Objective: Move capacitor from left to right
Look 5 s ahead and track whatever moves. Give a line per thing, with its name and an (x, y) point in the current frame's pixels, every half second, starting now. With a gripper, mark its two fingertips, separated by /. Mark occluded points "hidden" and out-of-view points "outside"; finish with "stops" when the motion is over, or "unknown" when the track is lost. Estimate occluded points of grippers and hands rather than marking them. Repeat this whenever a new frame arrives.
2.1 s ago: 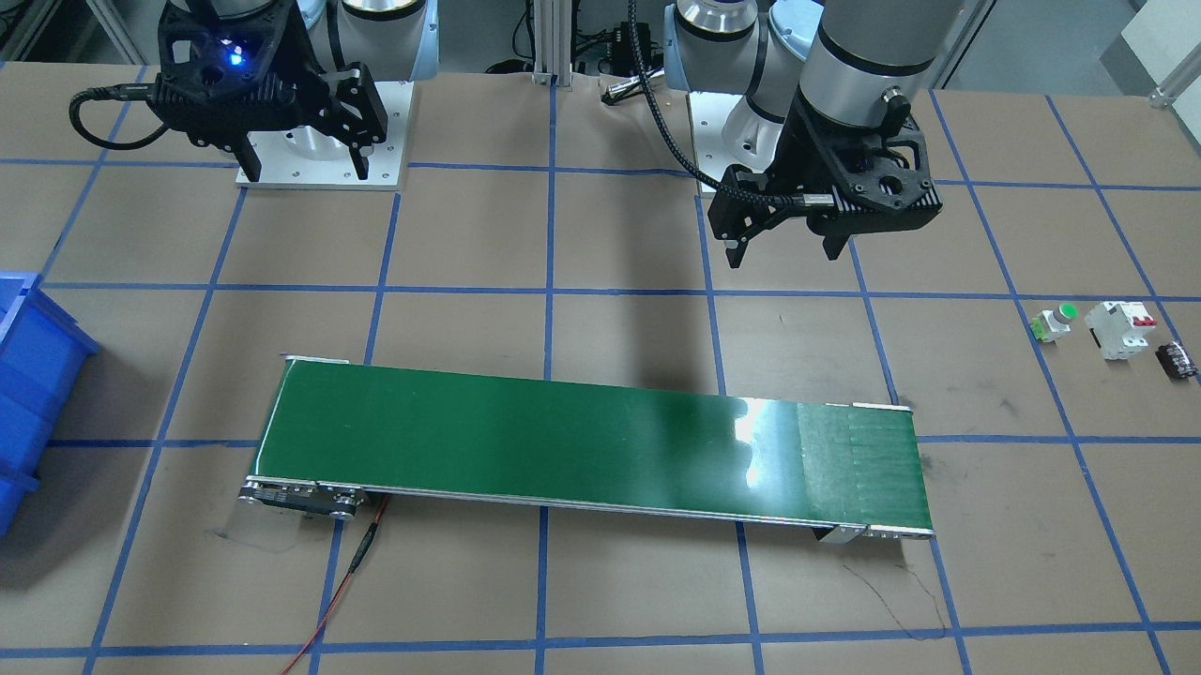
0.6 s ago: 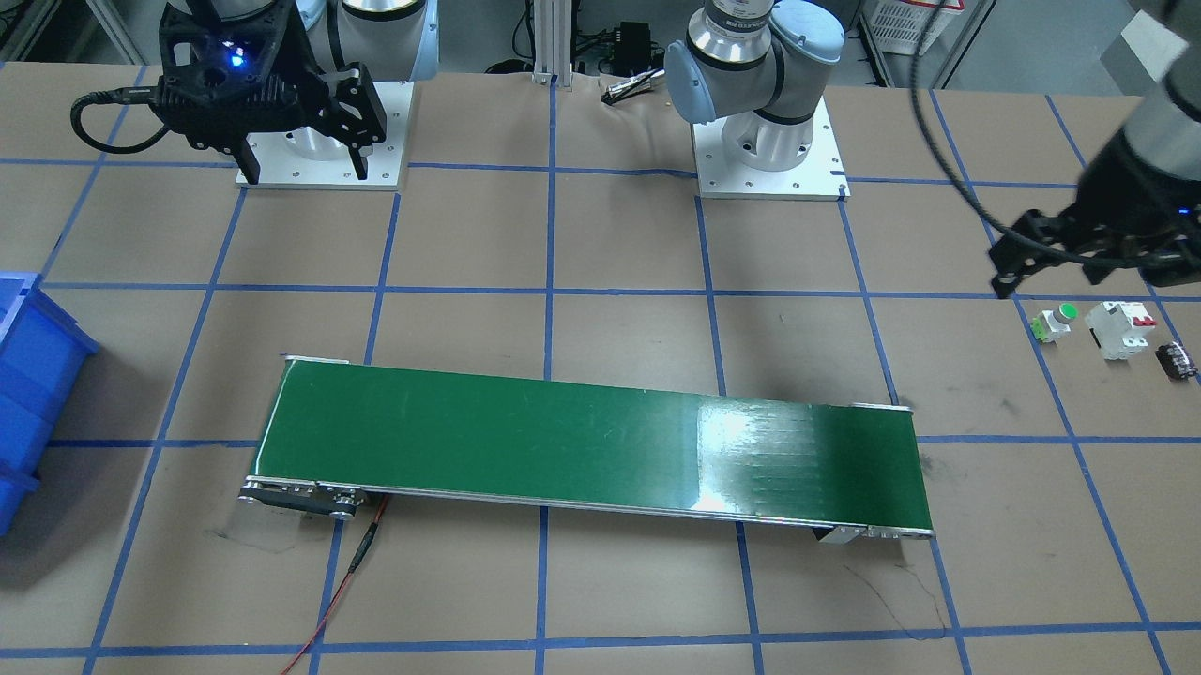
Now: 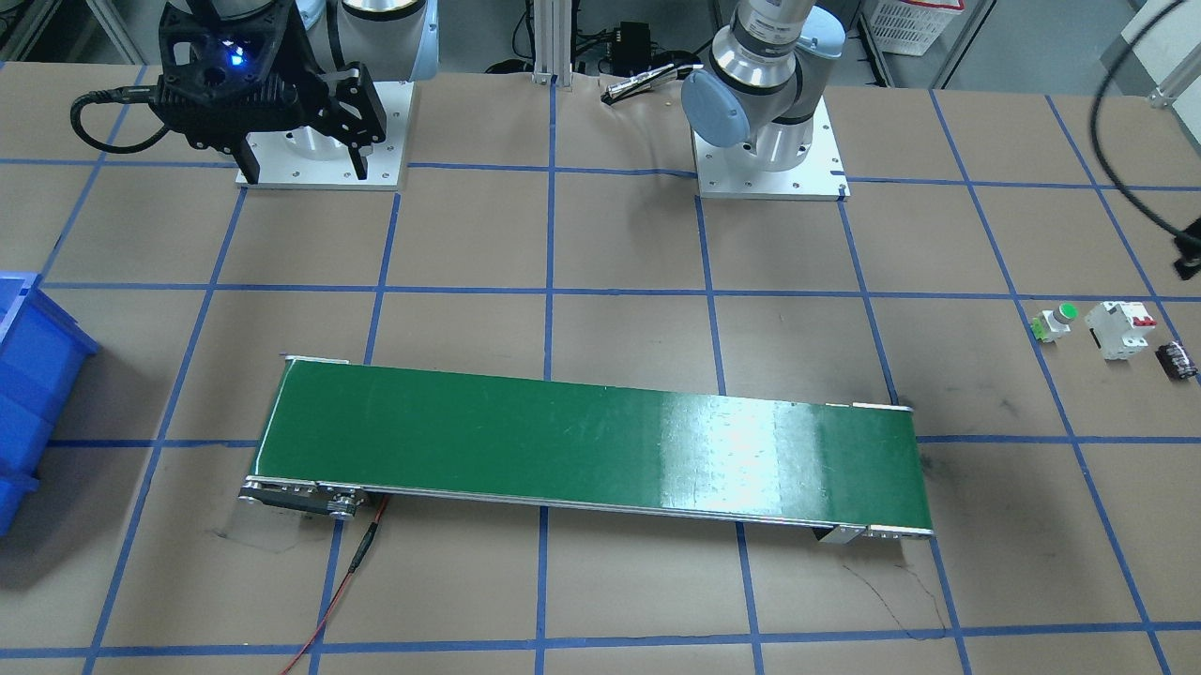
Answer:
small black cylindrical capacitor: (1175, 360) (1175, 360) (1175, 360) (1175, 360) (1175, 360) (1175, 360) (1175, 360) (1175, 360) (1175, 360) (1185, 348) (1192, 339)
robot's left gripper: outside/(1193, 271) outside outside/(1197, 328) outside/(1180, 351) outside/(1179, 360) outside/(1172, 364) outside/(1166, 363) outside/(1161, 363) (1199, 366)/(1160, 364) (1191, 363)/(1167, 362) outside/(1190, 338)

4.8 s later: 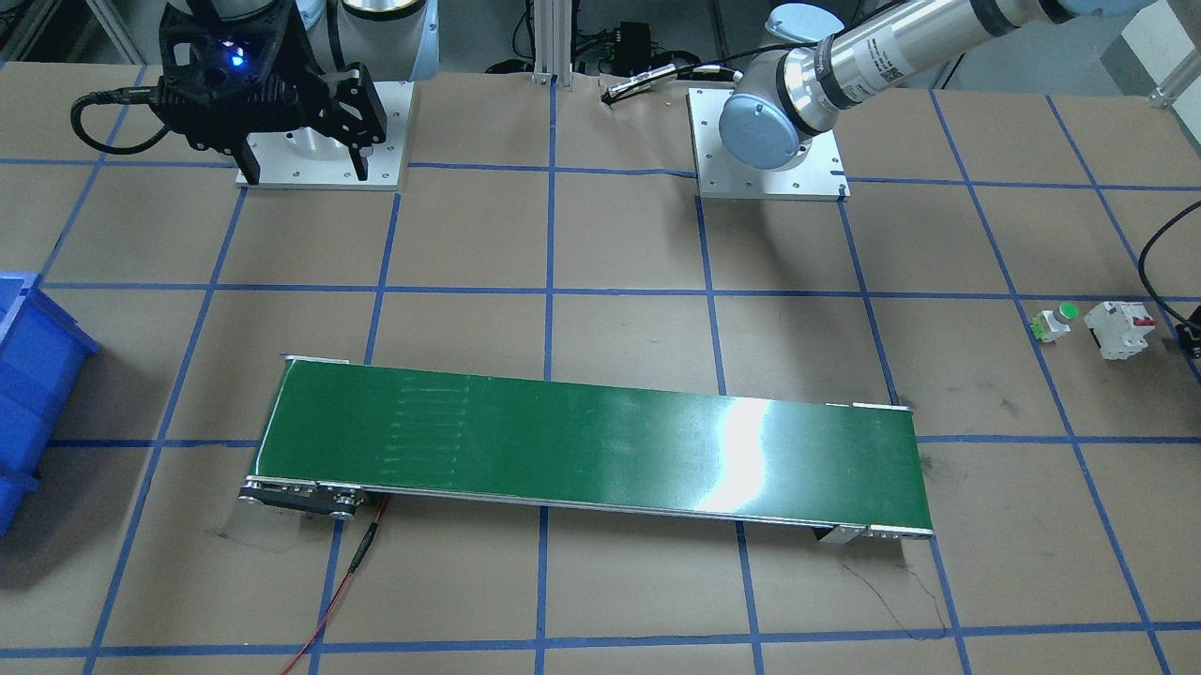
small black cylindrical capacitor: (1192, 339) hidden hidden hidden (1030, 401) (979, 418) (928, 435) (888, 447) (867, 450) (846, 452) (821, 452)
robot's left gripper: (1199, 346)/(1180, 346) outside outside (1112, 381)/(1083, 381) (974, 431)/(946, 431) (929, 450)/(902, 449) (910, 451)/(884, 450) (903, 455)/(878, 453) (901, 457)/(876, 456) (901, 456)/(851, 458) (884, 409)/(811, 415)

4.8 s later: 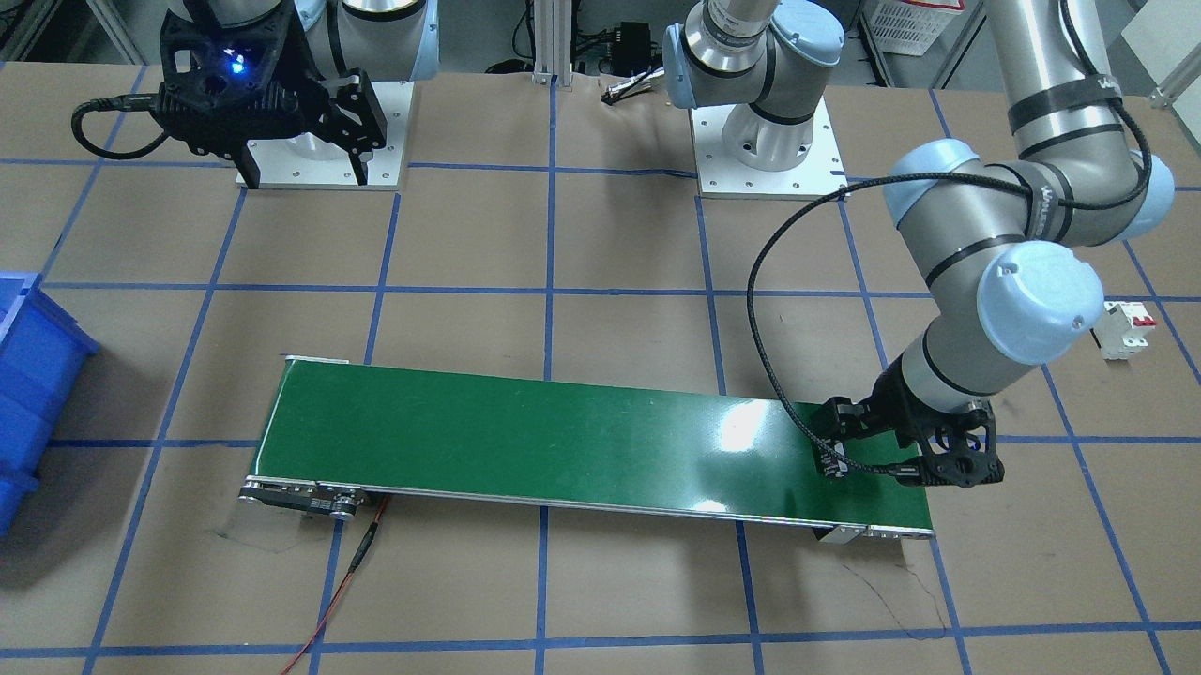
small black cylindrical capacitor: (833, 454) (804, 450) (774, 447) (741, 445) (709, 442) (677, 440) (646, 438) (614, 435) (582, 432) (549, 429) (519, 427)
robot's left gripper: (894, 445)/(830, 448) (861, 339)/(782, 347) (847, 258)/(757, 265) (851, 259)/(757, 265) stops
robot's right gripper: (362, 182)/(264, 186) (375, 238)/(282, 243) (397, 351)/(314, 357) (387, 390)/(314, 402) (381, 394)/(310, 408) (380, 396)/(308, 411) (385, 399)/(314, 413) stops

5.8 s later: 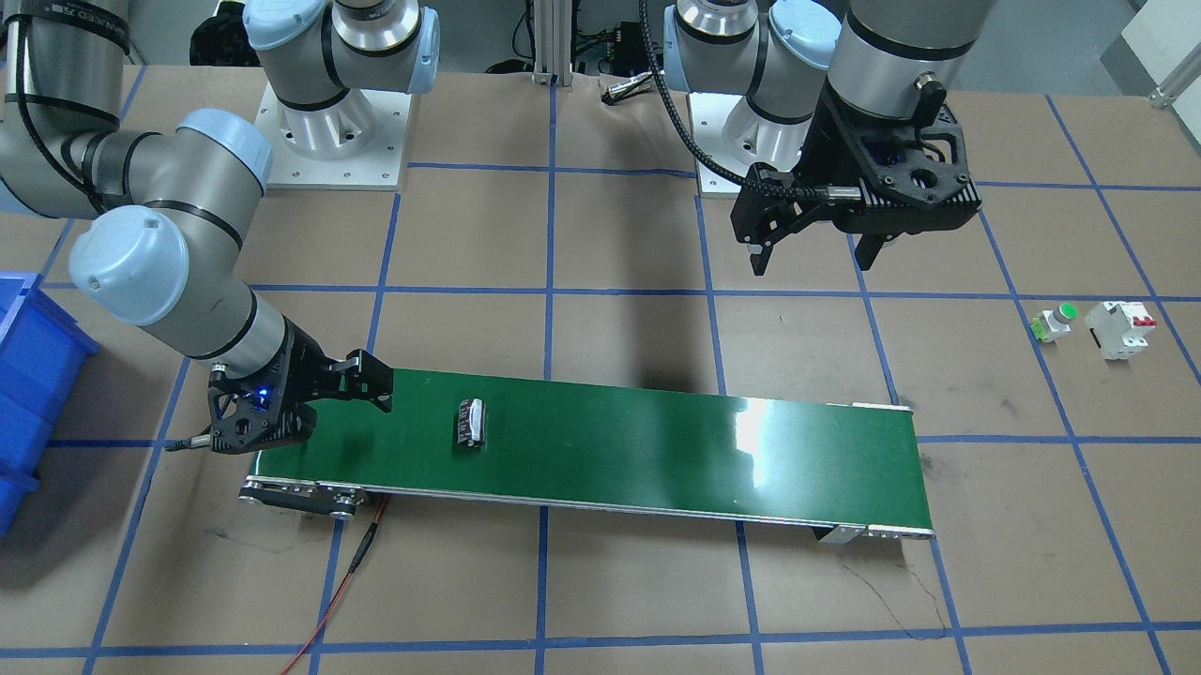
small black cylindrical capacitor: (471, 424) (440, 421) (407, 419) (372, 417) (350, 408) (282, 400) (170, 397) (98, 396) hidden hidden hidden
robot's right gripper: (389, 404)/(321, 418) (389, 404)/(321, 418) (391, 404)/(324, 418) (399, 406)/(333, 420) (384, 410)/(332, 421) (354, 416)/(330, 420) (192, 430)/(161, 434) outside outside outside outside

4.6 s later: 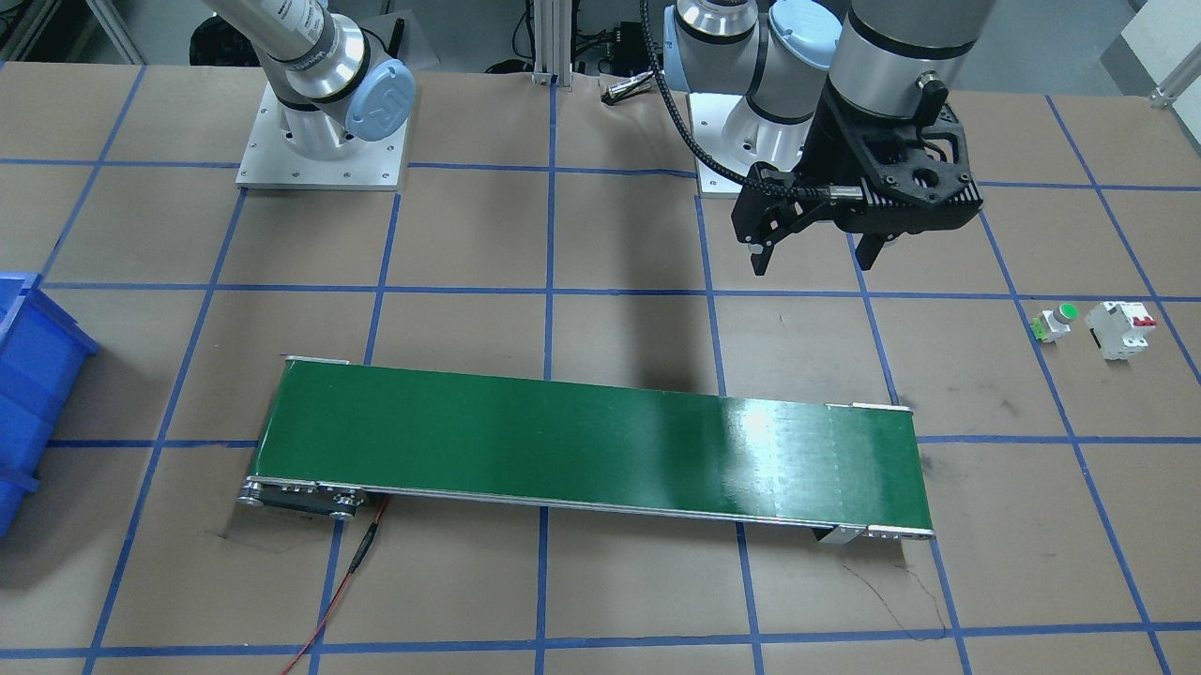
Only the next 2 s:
robot's right gripper: outside outside (73, 300)/outside (277, 244)/(172, 265) (367, 215)/(267, 234)

